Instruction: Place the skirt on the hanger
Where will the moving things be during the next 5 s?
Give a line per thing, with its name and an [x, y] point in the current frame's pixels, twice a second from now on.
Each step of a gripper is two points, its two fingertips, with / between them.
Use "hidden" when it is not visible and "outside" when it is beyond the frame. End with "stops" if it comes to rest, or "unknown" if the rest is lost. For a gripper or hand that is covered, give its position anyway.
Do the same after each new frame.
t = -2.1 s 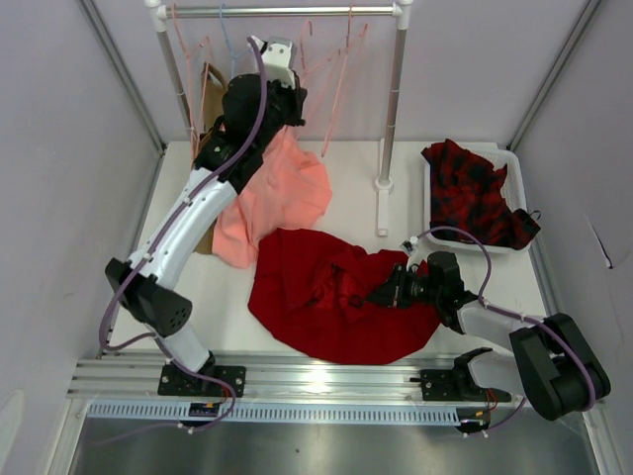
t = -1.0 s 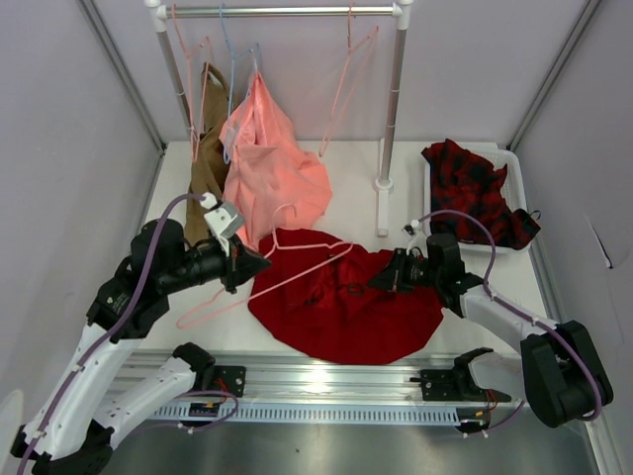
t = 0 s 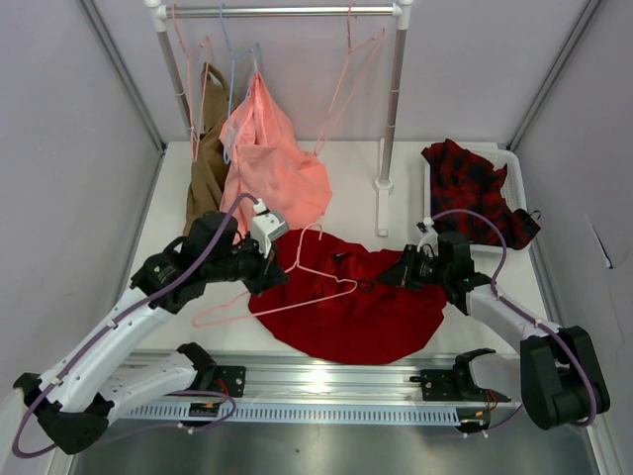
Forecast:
pink wire hanger: [283, 284] [286, 282] [289, 282] [291, 281] [291, 281] [293, 282] [295, 285] [295, 285] [296, 285] [301, 287] [305, 284]
robot's left gripper: [288, 278]/[288, 278] [291, 277]/[291, 277] [294, 276]/[294, 276] [294, 273]/[294, 273] [295, 274]/[295, 274] [298, 275]/[298, 275] [301, 279]/[301, 279] [301, 280]/[301, 280] [303, 280]/[303, 280] [308, 281]/[308, 281] [310, 276]/[310, 276]
robot's right gripper: [378, 278]/[378, 278] [378, 277]/[379, 278] [379, 276]/[379, 276] [379, 277]/[380, 277] [383, 275]/[399, 278] [375, 292]/[384, 292] [366, 292]/[377, 293] [368, 291]/[372, 291] [373, 285]/[373, 285] [378, 279]/[378, 279] [382, 277]/[382, 277]

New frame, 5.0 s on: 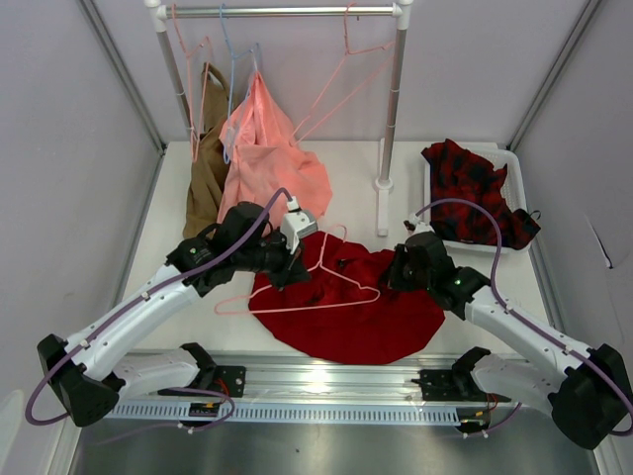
pink wire hanger: [305, 284] [307, 278] [315, 282] [323, 285] [330, 284] [334, 288] stops
robot's left gripper: [310, 277]/[310, 277] [312, 272]/[312, 272] [318, 269]/[318, 269] [326, 280]/[326, 280] [332, 280]/[332, 280] [337, 283]/[337, 283] stops
robot's right gripper: [382, 277]/[382, 277] [381, 278]/[381, 278] [381, 281]/[381, 281] [385, 280]/[390, 280] [394, 278]/[404, 280] [399, 282]/[408, 283] [403, 286]/[408, 287] [404, 295]/[404, 295] [400, 289]/[400, 289] [398, 289]/[407, 290] [405, 283]/[413, 286]

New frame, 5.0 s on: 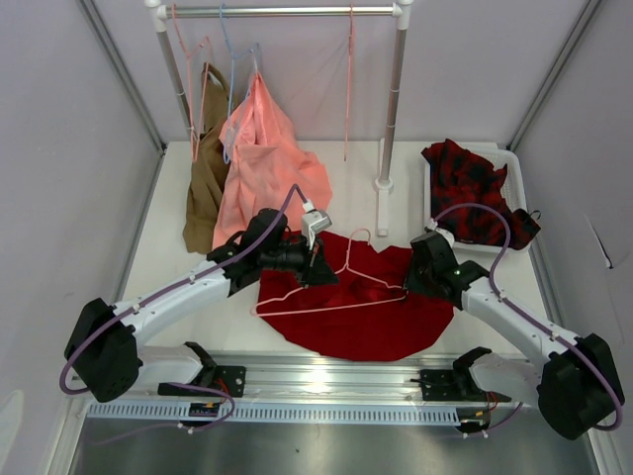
pink wire hanger: [337, 284] [339, 285] [338, 283] [332, 282] [330, 283] [329, 283] [332, 282] [338, 278] [342, 274] [345, 275] [353, 277]
robot's left gripper: [338, 280]/[338, 280] [341, 280]/[341, 280] [340, 277]/[340, 277] [333, 275]/[333, 275] [330, 276]/[330, 276] [331, 276]/[331, 276] [332, 279]/[332, 279] [341, 275]/[341, 275] [344, 272]/[344, 272] [348, 273]/[348, 273] [356, 276]/[356, 276]
robot's right gripper: [405, 283]/[413, 286] [405, 286]/[405, 286] [404, 284]/[410, 286] [407, 283]/[415, 286] [405, 300]/[409, 301] [404, 298]/[404, 298] [405, 293]/[405, 293] [404, 290]/[404, 290] [392, 290]/[392, 290] [393, 290]/[393, 290] [391, 286]/[398, 287]

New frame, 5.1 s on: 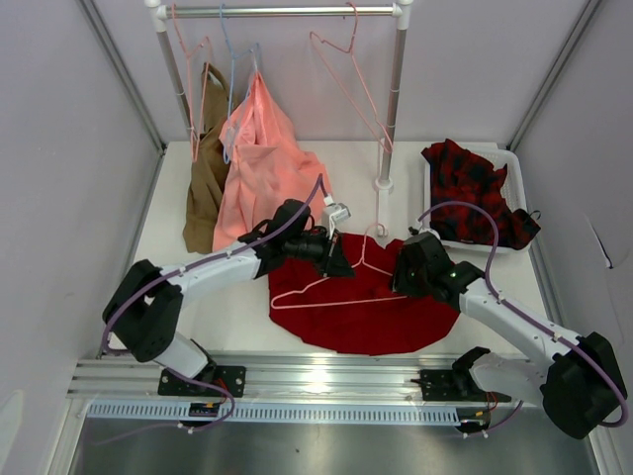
red skirt: [363, 293] [368, 294] [369, 294] [370, 295] [372, 300] [380, 303] stops
pink wire hanger: [354, 277] [352, 284] [355, 284] [364, 287] [379, 294] [387, 300] [385, 309] [383, 307] stops
robot's left gripper: [354, 275]/[354, 275] [344, 278]/[344, 278] [348, 277]/[348, 277] [359, 282]/[359, 282] [374, 291]/[374, 291] [384, 293]/[384, 294] [379, 287]/[385, 296] [346, 266]/[357, 273] [309, 286]/[326, 291] [311, 288]/[329, 291] [312, 295]/[329, 298]
robot's right gripper: [390, 285]/[401, 287] [411, 277]/[424, 281] [422, 276]/[433, 280] [417, 283]/[417, 283] [410, 283]/[410, 283] [407, 276]/[425, 283] [408, 268]/[429, 276] [387, 278]/[404, 280] [383, 279]/[401, 278] [380, 289]/[398, 287] [369, 285]/[386, 281]

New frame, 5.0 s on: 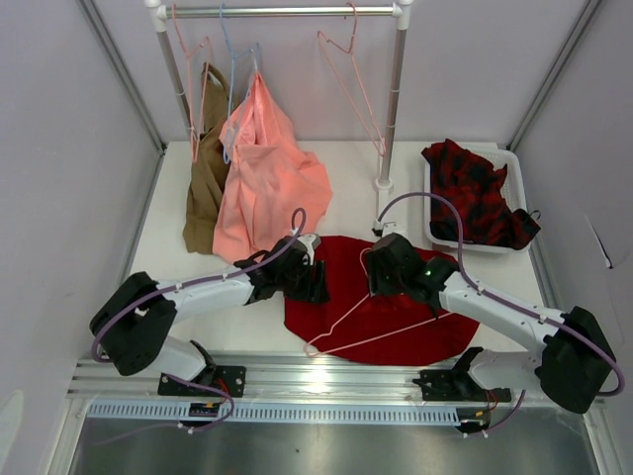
pink wire hanger: [379, 309] [378, 310] [378, 310] [378, 310] [380, 310] [386, 297] [387, 286] [386, 282] stops
robot's left gripper: [312, 295]/[328, 298] [318, 297]/[327, 298] [320, 297]/[325, 298] [322, 297]/[323, 297] [320, 294]/[320, 294] [308, 288]/[308, 288] [297, 289]/[297, 289] [290, 289]/[297, 289] [292, 287]/[302, 288] [336, 298]/[345, 302] [332, 306]/[340, 309]
robot's right gripper: [369, 285]/[386, 282] [366, 292]/[383, 288] [362, 283]/[377, 279] [365, 286]/[371, 284] [372, 287]/[375, 286] [384, 273]/[387, 272] [390, 260]/[393, 260] [390, 257]/[393, 258] [388, 256]/[391, 257] stops

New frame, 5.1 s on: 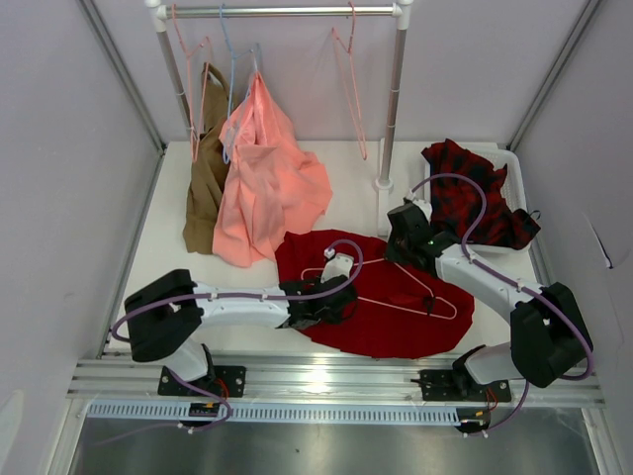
robot's left gripper: [331, 306]/[339, 309] [330, 300]/[339, 303] [331, 304]/[339, 307] [332, 306]/[337, 308] [335, 304]/[335, 304] [333, 302]/[333, 302] [319, 294]/[319, 294] [309, 272]/[309, 272] stops
robot's right gripper: [388, 252]/[390, 253] [388, 252]/[391, 253] [389, 252]/[391, 253] [389, 253]/[391, 254] [390, 252]/[393, 253] [394, 250]/[397, 251] [396, 249]/[399, 249] [396, 252]/[399, 253] [397, 256]/[399, 257] stops

